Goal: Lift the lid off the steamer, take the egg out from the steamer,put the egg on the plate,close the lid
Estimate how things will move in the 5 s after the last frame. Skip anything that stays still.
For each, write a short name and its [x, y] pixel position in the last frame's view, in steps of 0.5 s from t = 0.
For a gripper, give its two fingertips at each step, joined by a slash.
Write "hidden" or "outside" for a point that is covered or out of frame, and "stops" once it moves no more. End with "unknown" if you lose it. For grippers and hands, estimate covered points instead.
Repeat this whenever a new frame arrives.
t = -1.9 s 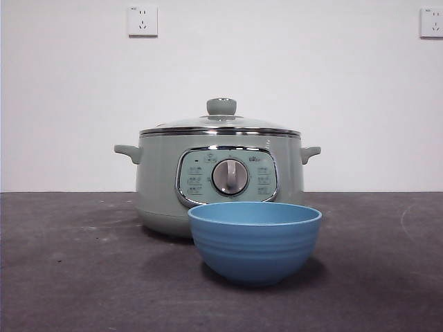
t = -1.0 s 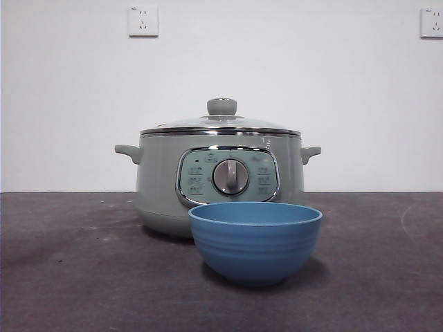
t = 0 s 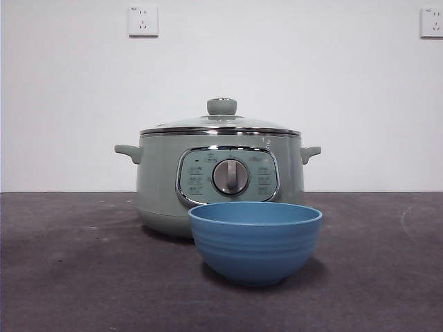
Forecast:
glass lid with knob: [221, 120] [221, 120] [221, 120] [221, 120] [221, 120] [221, 119] [209, 65] hidden hidden hidden hidden
left gripper: outside outside [184, 65]/[226, 47] [205, 109]/[249, 103] [210, 116]/[253, 117] [220, 112]/[241, 112] [205, 51]/[231, 48] outside outside outside outside
right gripper: outside outside outside outside outside outside outside [337, 4]/[358, 34] [224, 74]/[273, 94] [210, 151]/[256, 162] [213, 182]/[249, 187]

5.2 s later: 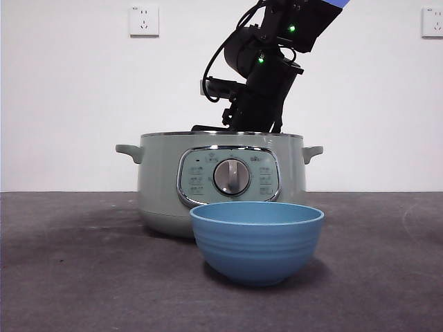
glass lid with knob: hidden hidden hidden hidden hidden hidden hidden hidden [175, 29] [198, 80] [211, 110]
brown egg: hidden [263, 37] [267, 33] [260, 176] hidden hidden hidden [251, 245] stops
blue bowl: [255, 243] [255, 243] [255, 243] [255, 243] [258, 242] [255, 243] [248, 245] stops
left gripper: outside outside outside outside outside outside outside outside [173, 11]/[201, 6] [195, 66]/[221, 62] [210, 99]/[234, 97]
right gripper: [218, 183]/[249, 187] [241, 39]/[276, 41] [241, 34]/[281, 34] [229, 181]/[279, 179] [217, 236]/[260, 235] [212, 209]/[257, 217] [201, 139]/[260, 157] outside outside outside outside

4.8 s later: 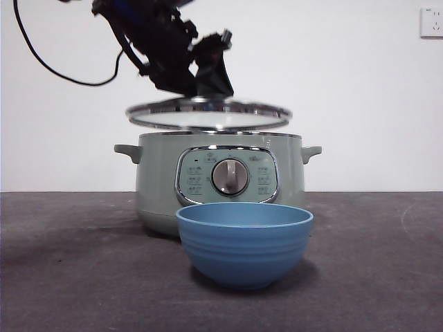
glass lid with knob: [209, 109] [215, 113] [219, 116] [221, 118] stops
left gripper: [208, 96]/[232, 94] [214, 103]/[237, 101] [219, 109]/[241, 108] [221, 112]/[243, 111] [221, 114]/[243, 113] [221, 114]/[243, 113] [211, 115]/[245, 114] [201, 98]/[246, 93] outside outside outside

